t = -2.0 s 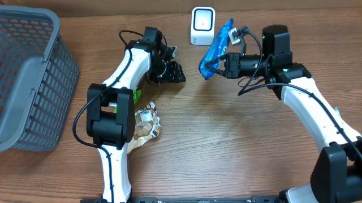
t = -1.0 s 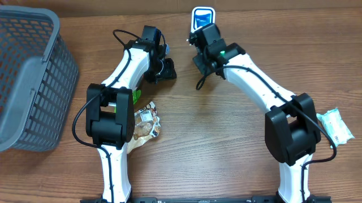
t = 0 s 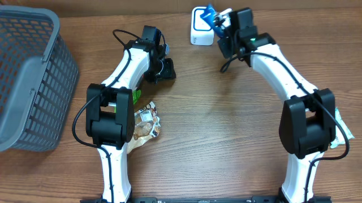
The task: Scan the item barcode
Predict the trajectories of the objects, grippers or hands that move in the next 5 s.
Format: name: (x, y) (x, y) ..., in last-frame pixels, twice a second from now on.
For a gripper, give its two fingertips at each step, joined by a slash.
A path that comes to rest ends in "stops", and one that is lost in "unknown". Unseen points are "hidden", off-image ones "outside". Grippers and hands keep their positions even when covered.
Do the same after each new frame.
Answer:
blue cookie packet: (218, 27) (213, 38) (209, 44) (207, 25) (205, 18) (207, 29) (205, 33) (205, 29) (272, 17) (311, 56) (326, 90)
robot's left gripper: (164, 78)/(173, 76) (164, 78)/(173, 76) (164, 80)/(172, 79) (164, 91)/(172, 90) (165, 85)/(174, 84) stops
robot's right gripper: (227, 40)/(228, 39) (220, 52)/(221, 51) (217, 56)/(218, 55) (214, 39)/(216, 38) (211, 33)/(212, 32) (212, 46)/(213, 46) (208, 48)/(209, 48) (205, 51)/(206, 50) (269, 22)/(270, 22) (313, 68)/(314, 69) (308, 97)/(312, 104)

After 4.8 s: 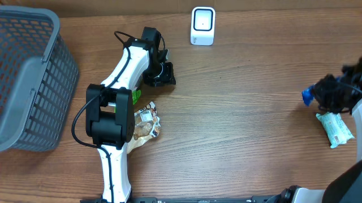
blue cookie packet: (328, 87) (322, 95) (316, 102) stops
beige snack pouch: (132, 129) (132, 129) (132, 129) (132, 129) (132, 129) (162, 119) (206, 109) (212, 110) (210, 110) (211, 111) (218, 109)
robot's left gripper: (165, 84)/(173, 83) (164, 65)/(171, 64) (128, 44)/(140, 42) (107, 56)/(123, 52) (113, 63)/(130, 59) (110, 66)/(138, 59) stops
robot's right gripper: (311, 90)/(312, 90) (302, 84)/(313, 101) (243, 70)/(260, 77) (170, 108)/(186, 108) (148, 131)/(158, 131) (185, 120)/(185, 120) (225, 100)/(239, 96) (222, 78)/(242, 77) (212, 99)/(232, 101) (206, 108)/(225, 112) (215, 92)/(234, 86)

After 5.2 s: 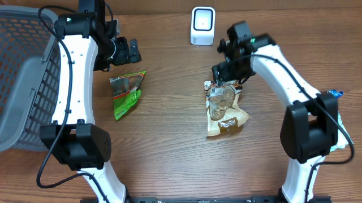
beige snack pouch: (224, 108) (221, 108) (218, 108) (215, 108) (215, 109) (217, 109) (219, 107) (219, 107) (221, 104) (218, 91) (210, 67)
robot's right gripper: (216, 81)/(237, 75) (231, 91)/(256, 93) (226, 104)/(249, 107) (219, 103)/(239, 108) (206, 109)/(227, 115) (219, 111)/(228, 113) (214, 99)/(234, 93) (221, 105)/(244, 111) (224, 112)/(230, 114) (223, 91)/(228, 90) (214, 79)/(217, 77)

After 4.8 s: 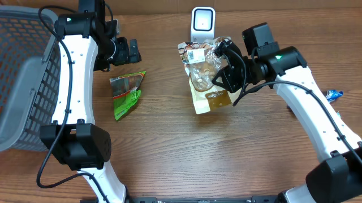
beige snack pouch: (208, 75) (214, 56) (226, 31) (232, 17) (225, 22) (224, 21) (218, 19) (217, 18) (220, 13) (219, 27) (240, 36)
robot's right gripper: (215, 81)/(218, 79) (214, 68)/(217, 66) (232, 41)/(236, 40) (240, 20)/(243, 18) (236, 25)/(238, 23) (234, 20)/(236, 18) (227, 19)/(228, 17) (226, 20)/(227, 18) (229, 8)/(230, 6) (249, 19)/(251, 18) (240, 53)/(244, 53)

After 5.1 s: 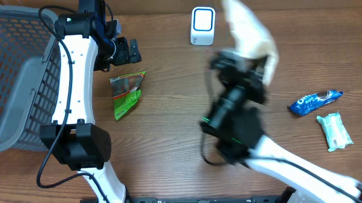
beige snack pouch: (251, 37) (292, 59) (274, 62) (258, 66) (248, 71) (247, 74) (245, 78) (251, 79) (277, 75) (322, 79) (323, 87)
robot's right gripper: (261, 57)/(265, 58) (287, 80)/(291, 81) (279, 79)/(283, 80) (264, 79)/(267, 79) (259, 79)/(262, 79) (256, 82)/(257, 81) (255, 85)/(257, 84) (261, 82)/(262, 80) (278, 88)/(281, 88) (322, 90)/(324, 92) (322, 90)/(334, 108)

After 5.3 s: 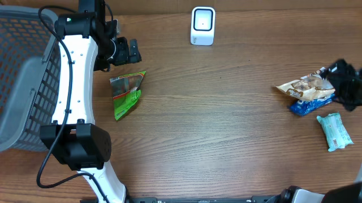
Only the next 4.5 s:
green snack bag: (126, 93) (126, 93) (126, 93) (126, 93) (133, 96) (188, 101) (196, 99) (190, 106) (192, 103) (193, 101)
robot's left gripper: (111, 66)/(138, 59) (119, 61)/(137, 54) (65, 46)/(85, 31) (64, 49)/(85, 33) (63, 49)/(85, 33) (66, 52)/(89, 36) (110, 53)/(131, 43) (116, 57)/(138, 48) (113, 58)/(140, 47) (112, 58)/(139, 48)
robot's right gripper: (321, 69)/(339, 91) (245, 53)/(268, 61) (162, 63)/(180, 66) (130, 94)/(143, 94) (149, 100)/(149, 100) (203, 99)/(209, 99) (207, 86)/(223, 86) (188, 94)/(201, 100) (196, 94)/(199, 95) (217, 65)/(222, 65)

